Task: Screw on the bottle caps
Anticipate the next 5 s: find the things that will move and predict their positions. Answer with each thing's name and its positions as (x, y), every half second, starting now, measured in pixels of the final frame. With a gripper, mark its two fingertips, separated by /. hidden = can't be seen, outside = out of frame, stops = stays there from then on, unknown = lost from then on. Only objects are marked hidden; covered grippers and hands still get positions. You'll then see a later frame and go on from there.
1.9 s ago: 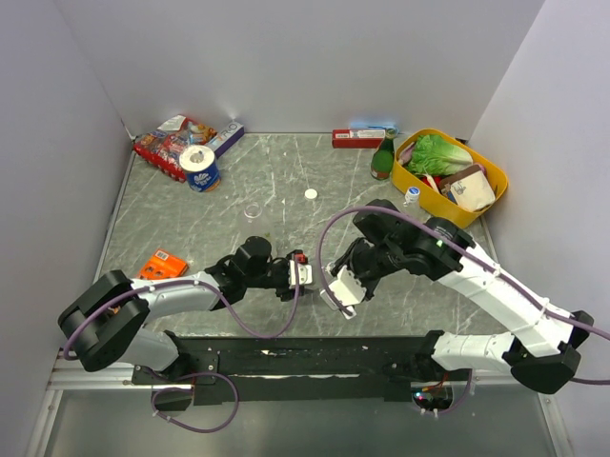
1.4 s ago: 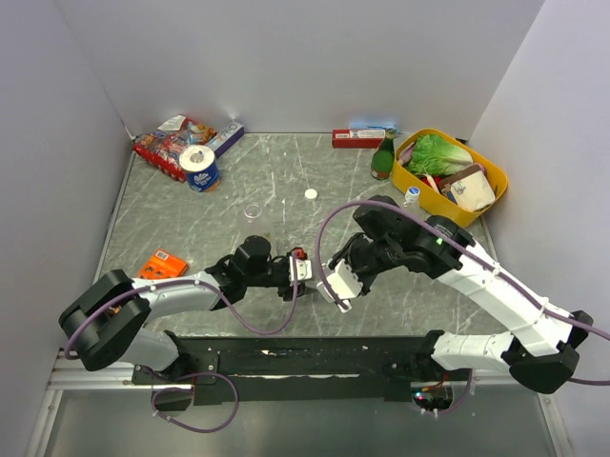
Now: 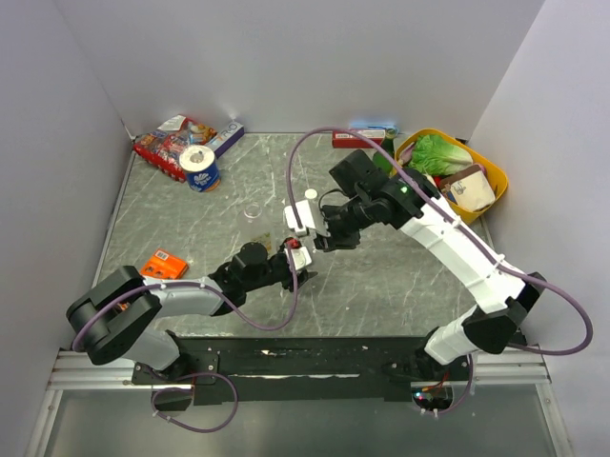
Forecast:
blue and white bottle cap: hidden hidden hidden hidden (318, 229) (323, 242) hidden hidden hidden hidden hidden
robot's left gripper: (310, 253)/(317, 271) (306, 254)/(316, 270) (306, 256)/(317, 272) (311, 252)/(321, 268) (311, 255)/(320, 272) (312, 264)/(318, 283) (311, 270)/(315, 290) (312, 265)/(315, 285) (312, 265)/(315, 285) (307, 261)/(313, 280) (305, 254)/(316, 270)
robot's right gripper: (324, 251)/(321, 240) (318, 239)/(320, 230) (316, 234)/(319, 225) (322, 238)/(328, 220) (347, 251)/(351, 225) (335, 253)/(328, 220) (334, 267)/(314, 245) (334, 271)/(317, 255) (331, 268)/(319, 258) (325, 259)/(319, 249) (316, 237)/(319, 229)

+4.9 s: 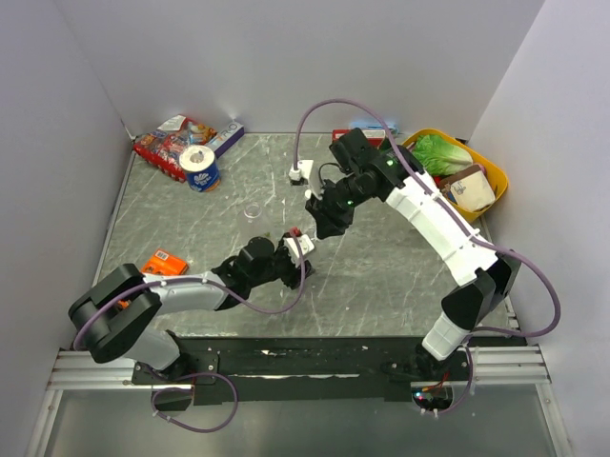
small clear bottle: (308, 251) (308, 250) (308, 249) (309, 262) stops
blue and white bottle cap: hidden hidden (316, 219) (323, 240) hidden hidden hidden hidden (324, 243) hidden hidden
robot's left gripper: (305, 252)/(315, 268) (307, 260)/(318, 274) (313, 253)/(323, 267) (313, 262)/(320, 279) (312, 264)/(315, 284) (311, 263)/(315, 283) (309, 263)/(313, 283) (300, 257)/(308, 275) (305, 259)/(312, 277) (311, 262)/(315, 281) (312, 263)/(315, 283)
robot's right gripper: (318, 238)/(320, 229) (317, 234)/(321, 226) (301, 201)/(313, 179) (345, 259)/(340, 233) (335, 274)/(321, 250) (329, 271)/(317, 254) (325, 267)/(319, 258) (317, 253)/(316, 244) (323, 223)/(325, 206) (339, 277)/(328, 246) (328, 267)/(320, 249)

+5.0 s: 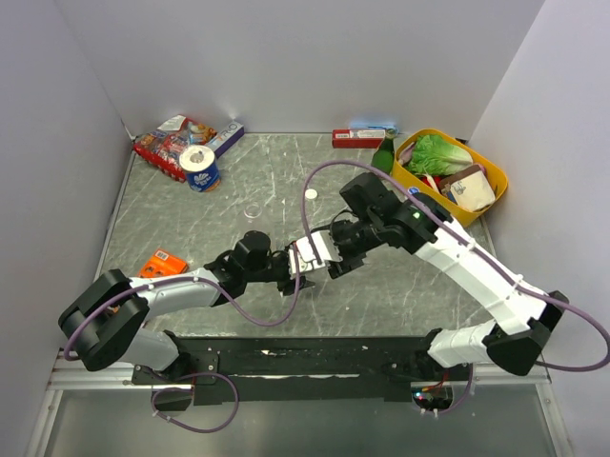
small clear bottle: (311, 267) (310, 263) (310, 253) (314, 252) (349, 226) (367, 206) (375, 197) (377, 192) (382, 187) stops
robot's left gripper: (312, 264)/(315, 283) (311, 256)/(316, 275) (305, 252)/(315, 268) (309, 260)/(318, 276) (302, 239)/(318, 264) (311, 207)/(326, 235) (313, 185)/(328, 216) (313, 186)/(328, 217) (307, 185)/(324, 215) (208, 126)/(242, 144) (202, 213)/(232, 226)
robot's right gripper: (328, 267)/(320, 248) (320, 257)/(317, 246) (317, 243)/(319, 233) (317, 242)/(319, 233) (349, 219)/(352, 209) (375, 190)/(379, 182) (372, 186)/(376, 177) (373, 184)/(379, 171) (368, 180)/(377, 163) (299, 174)/(310, 153) (264, 202)/(270, 176)

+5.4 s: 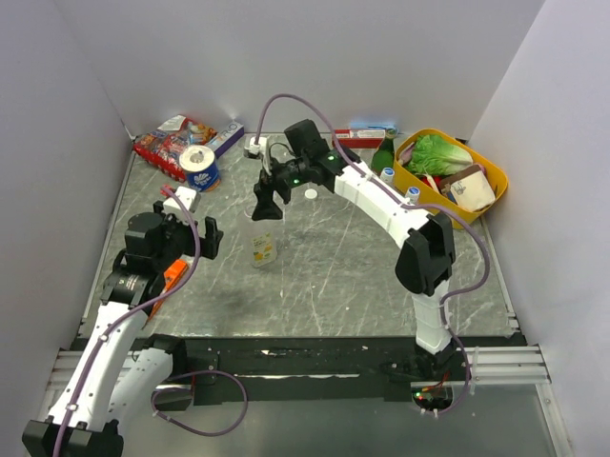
large clear bottle with yellow label: (259, 239) (258, 241) (256, 241) (252, 236) (249, 231) (247, 228) (245, 228) (243, 228) stops
white bottle cap: (311, 194) (311, 194) (311, 194) (311, 194) (311, 194) (311, 194) (311, 194) (311, 194) (311, 195) (316, 209) (325, 242)
robot's left gripper: (190, 221)/(222, 232) (209, 230)/(235, 247) (238, 227)/(256, 249) (255, 226)/(265, 247) (248, 235)/(259, 255) (237, 236)/(252, 255) (236, 237)/(251, 254) (234, 233)/(250, 249) (233, 232)/(249, 249) (232, 233)/(249, 250) (228, 233)/(247, 248)
robot's right gripper: (251, 218)/(255, 193) (246, 212)/(247, 202) (243, 214)/(243, 204) (243, 197)/(244, 188) (297, 140)/(304, 120) (308, 187)/(313, 173) (300, 185)/(316, 173) (298, 192)/(314, 182) (303, 199)/(316, 191) (307, 203)/(315, 197) (319, 260)/(327, 253)

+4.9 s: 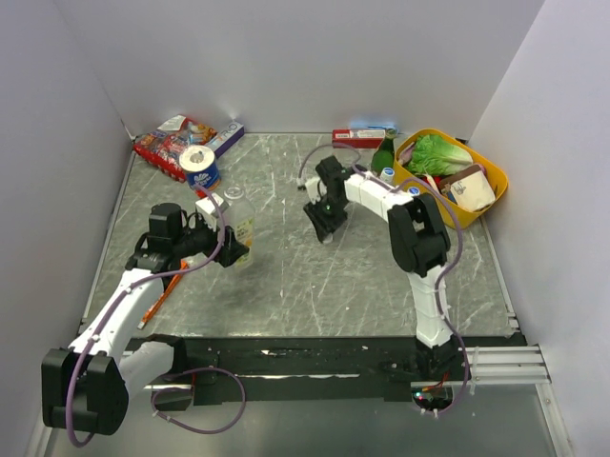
large clear bottle with yellow label: (240, 228) (238, 228) (236, 227) (235, 225) (234, 224) (234, 224) (234, 224) (234, 224) (240, 228) (268, 253) (289, 277)
white bottle cap: (326, 238) (321, 259) (318, 271) (318, 271) hidden hidden hidden hidden hidden hidden hidden
robot's left gripper: (230, 233)/(248, 248) (227, 233)/(246, 248) (226, 235)/(246, 249) (225, 232)/(245, 246) (225, 232)/(244, 246) (224, 233)/(244, 246) (225, 233)/(244, 246) (226, 232)/(245, 245) (228, 232)/(247, 245) (274, 255)/(281, 281) (290, 263)/(294, 291)
robot's right gripper: (320, 240)/(328, 234) (314, 270)/(326, 253) (335, 271)/(323, 250) (327, 279)/(311, 263) (326, 279)/(313, 266) (323, 282)/(311, 272) (324, 282)/(311, 270) (326, 279)/(315, 269) (326, 278)/(317, 270) (334, 235)/(327, 221) (310, 250)/(301, 236)

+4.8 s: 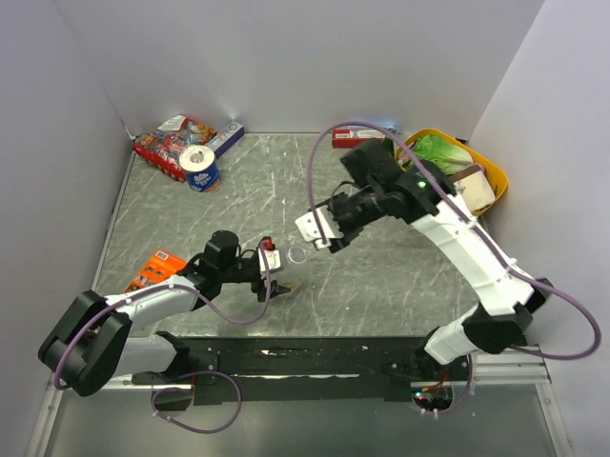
large clear bottle with yellow label: (289, 273) (289, 279) (289, 275) (291, 274) (291, 271) (291, 267) (291, 263) (289, 259) (290, 258) (294, 257) (297, 271)
robot's left gripper: (286, 262)/(291, 290) (291, 261)/(296, 290) (291, 260)/(297, 288) (292, 262)/(297, 290) (294, 262)/(298, 290) (293, 258)/(298, 286) (288, 257)/(298, 282) (283, 253)/(295, 277) (285, 251)/(297, 275) (288, 249)/(300, 274) (292, 262)/(297, 290)
robot's right gripper: (321, 240)/(313, 225) (305, 254)/(295, 241) (307, 257)/(296, 245) (312, 259)/(301, 247) (310, 260)/(300, 248) (307, 258)/(298, 245) (302, 250)/(296, 236) (296, 244)/(292, 230) (299, 251)/(294, 221) (311, 251)/(307, 217) (333, 263)/(322, 234)

